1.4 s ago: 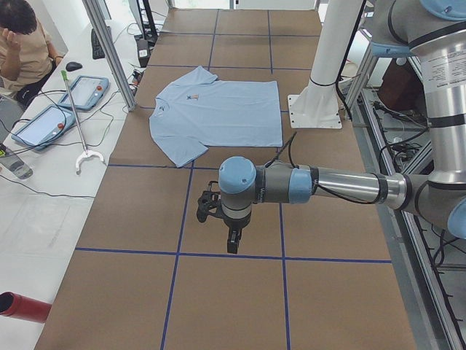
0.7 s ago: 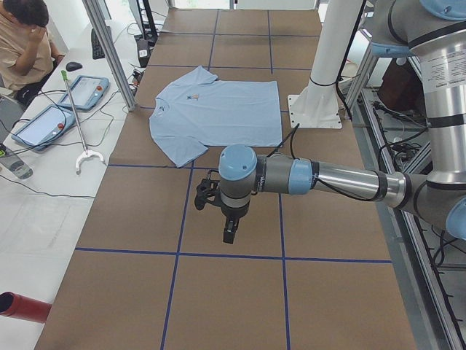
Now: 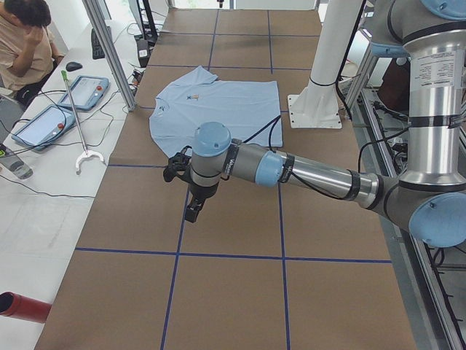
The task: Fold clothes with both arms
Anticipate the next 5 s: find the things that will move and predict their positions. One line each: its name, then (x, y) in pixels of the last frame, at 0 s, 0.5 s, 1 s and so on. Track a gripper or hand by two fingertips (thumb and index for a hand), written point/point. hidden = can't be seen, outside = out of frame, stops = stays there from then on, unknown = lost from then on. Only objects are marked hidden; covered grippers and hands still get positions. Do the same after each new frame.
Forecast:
human hand on the left: (32, 28)/(42, 27) (33, 29)/(42, 28) (34, 29)/(43, 29) (34, 30)/(44, 29) (34, 30)/(43, 30) (38, 34)/(46, 35) (45, 40)/(52, 44) (47, 43)/(52, 47) stops
human hand on the right: (56, 60)/(60, 63) (56, 60)/(60, 63) (56, 60)/(60, 63) (56, 60)/(60, 63) (56, 60)/(60, 63) (56, 59)/(59, 63) (55, 59)/(59, 62) (53, 53)/(56, 58) (49, 46)/(53, 52) (47, 43)/(50, 49) (46, 42)/(49, 48)
robot's right gripper: (221, 10)/(219, 4) (209, 20)/(205, 14) (203, 39)/(201, 34) (200, 61)/(199, 56) (201, 69)/(200, 64) (201, 70)/(200, 67) (200, 68)/(200, 68) (197, 69)/(197, 69) (192, 80)/(192, 80) (192, 89)/(192, 88) (192, 92)/(192, 88)

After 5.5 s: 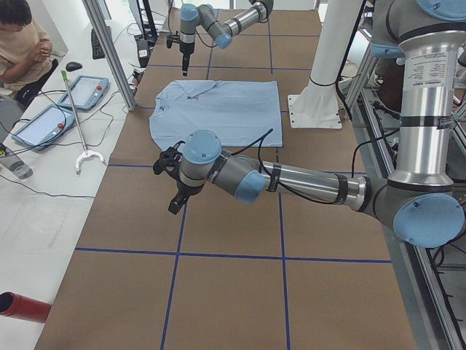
human hand on the left: (42, 44)/(49, 47) (43, 47)/(49, 51) (44, 49)/(51, 52) (45, 49)/(53, 52) (44, 48)/(50, 52) (48, 61)/(52, 65) outside outside outside outside outside
human hand on the right: (44, 41)/(47, 47) (46, 44)/(51, 50) (48, 45)/(53, 51) (50, 46)/(56, 52) (60, 48)/(66, 49) outside outside outside outside outside outside
robot's left gripper: (176, 209)/(191, 188) (164, 187)/(176, 167) (169, 175)/(176, 158) (175, 169)/(178, 156) (176, 169)/(178, 157) (173, 167)/(175, 158) (175, 167)/(177, 159) (177, 165)/(177, 161) (179, 148)/(179, 148) (188, 127)/(188, 126) (189, 124)/(189, 124)
robot's right gripper: (185, 75)/(187, 66) (179, 45)/(178, 37) (181, 22)/(179, 16) (183, 19)/(180, 13) stops

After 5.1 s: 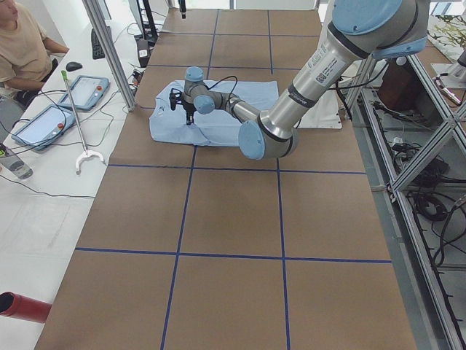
robot's left gripper: (189, 124)/(189, 124) (192, 125)/(192, 116) (205, 124)/(207, 109) (225, 125)/(228, 108) (253, 127)/(252, 111) (268, 137)/(265, 124) (275, 144)/(273, 132) (277, 147)/(275, 135) (278, 148)/(276, 139) (279, 148)/(277, 140) (279, 142)/(279, 141)
robot's right gripper: (185, 20)/(182, 14) (189, 28)/(188, 22) (213, 47)/(213, 40) (237, 62)/(239, 57) (261, 67)/(264, 63) (267, 69)/(271, 65) stops

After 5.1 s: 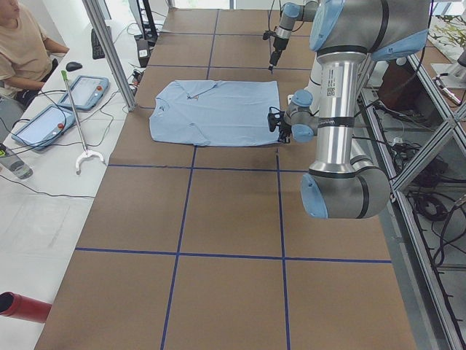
robot's left gripper: (279, 141)/(279, 140) (280, 133)/(280, 133) (281, 129)/(281, 129) stops
robot's right gripper: (270, 71)/(274, 67) (275, 76)/(280, 72) (276, 83)/(280, 79) (273, 84)/(277, 80) (271, 83)/(275, 79) stops

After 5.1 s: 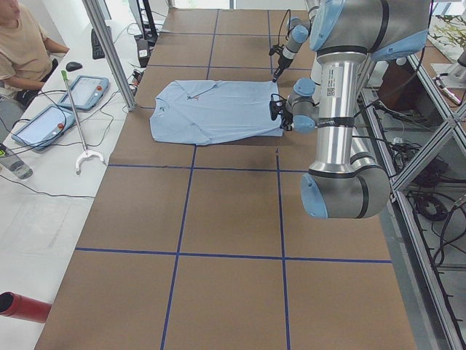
light blue T-shirt: (216, 112) (222, 111) (229, 111) (230, 111) (224, 112) (219, 113) stops
robot's left gripper: (281, 128)/(281, 127) (291, 113)/(291, 113) (295, 93)/(295, 93) (258, 96)/(258, 95) (230, 105)/(230, 105) (211, 120)/(211, 120) (199, 138)/(199, 137) (197, 143)/(197, 143) (196, 141)/(197, 138) (213, 140)/(217, 125) (239, 145)/(241, 129)
robot's right gripper: (274, 82)/(274, 82) (280, 62)/(280, 62) (278, 44)/(278, 44) (254, 43)/(254, 43) (233, 47)/(233, 47) (220, 62)/(220, 62) (211, 76)/(212, 76) (210, 78)/(210, 78) (207, 78)/(209, 75) (204, 77)/(208, 67) (204, 76)/(208, 67)

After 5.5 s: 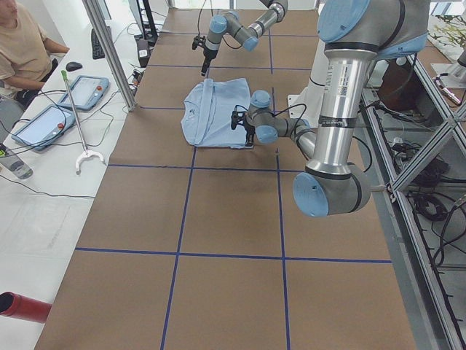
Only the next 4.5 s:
light blue T-shirt: (218, 114) (218, 114) (218, 114) (213, 120) (208, 125) (204, 131) (199, 135) (195, 139) (191, 141) (191, 141)
robot's left gripper: (247, 146)/(248, 137) (249, 148)/(250, 139) (249, 145)/(250, 144) (247, 147)/(247, 147) (215, 162)/(216, 162) (169, 172)/(169, 172) (148, 175)/(149, 175) (149, 172)/(157, 163) (151, 172)/(162, 160) (151, 172)/(162, 160)
robot's right gripper: (203, 76)/(207, 67) (203, 76)/(207, 67) (203, 76)/(207, 67) (204, 76)/(208, 67) (204, 76)/(208, 67) (204, 76)/(208, 67) (203, 77)/(207, 68) (203, 88)/(208, 80) (208, 104)/(213, 98) (215, 110)/(218, 105)

